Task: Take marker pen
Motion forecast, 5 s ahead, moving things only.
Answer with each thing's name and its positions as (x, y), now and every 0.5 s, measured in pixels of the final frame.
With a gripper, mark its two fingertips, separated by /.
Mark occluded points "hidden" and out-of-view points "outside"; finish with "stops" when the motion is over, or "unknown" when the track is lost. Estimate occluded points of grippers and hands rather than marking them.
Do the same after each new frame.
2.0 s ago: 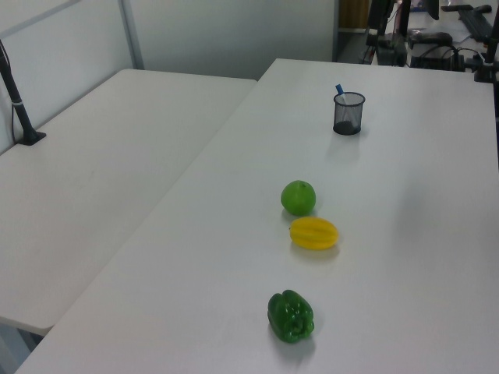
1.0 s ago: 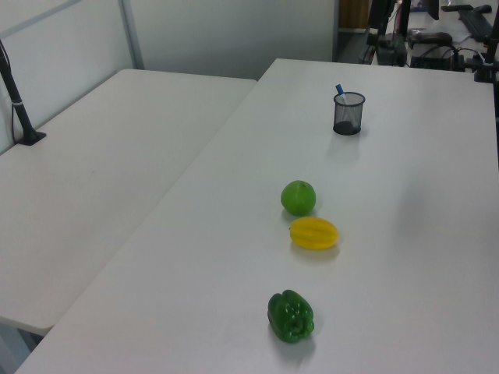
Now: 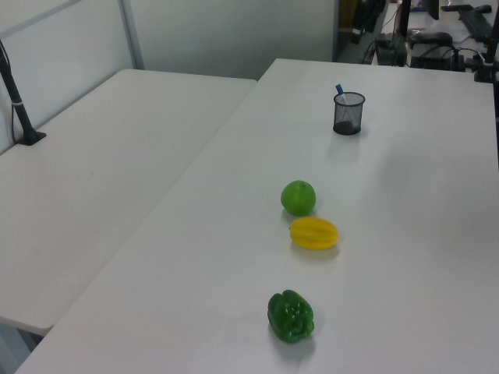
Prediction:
white marker with blue cap: (347, 107) (347, 107) (347, 107) (347, 107) (347, 107) (347, 107) (349, 106) (350, 104) (352, 89) (357, 64) (361, 60)
black robot gripper: (354, 42)/(369, 31) (340, 51)/(356, 40) (333, 66)/(347, 55) (330, 77)/(343, 67) (332, 86)/(344, 76) (335, 93)/(345, 83) (339, 91)/(342, 87) (339, 89)/(342, 85) (341, 73)/(344, 69) (346, 46)/(350, 43) (348, 41)/(352, 38)

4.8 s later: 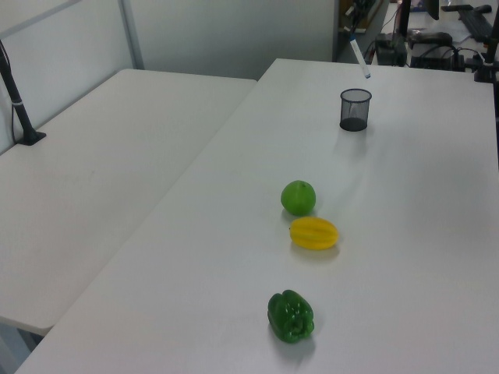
white marker with blue cap: (359, 55) (363, 70) (367, 91) (365, 132) (353, 163) (344, 181) (342, 190) stops
black robot gripper: (349, 36)/(352, 33) (346, 52)/(350, 48) (345, 74)/(348, 69) (340, 119)/(342, 115) (329, 151)/(332, 146) (320, 169)/(323, 164) (315, 181)/(319, 176) (314, 187)/(317, 182) (310, 191)/(319, 175) (312, 171)/(323, 151) (325, 131)/(338, 111)

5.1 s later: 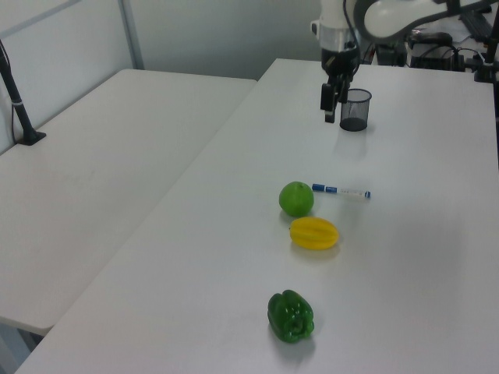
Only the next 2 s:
black robot gripper: (329, 122)/(342, 102) (358, 84)/(371, 66) (378, 66)/(390, 50) (370, 65)/(383, 48) (359, 65)/(372, 49)

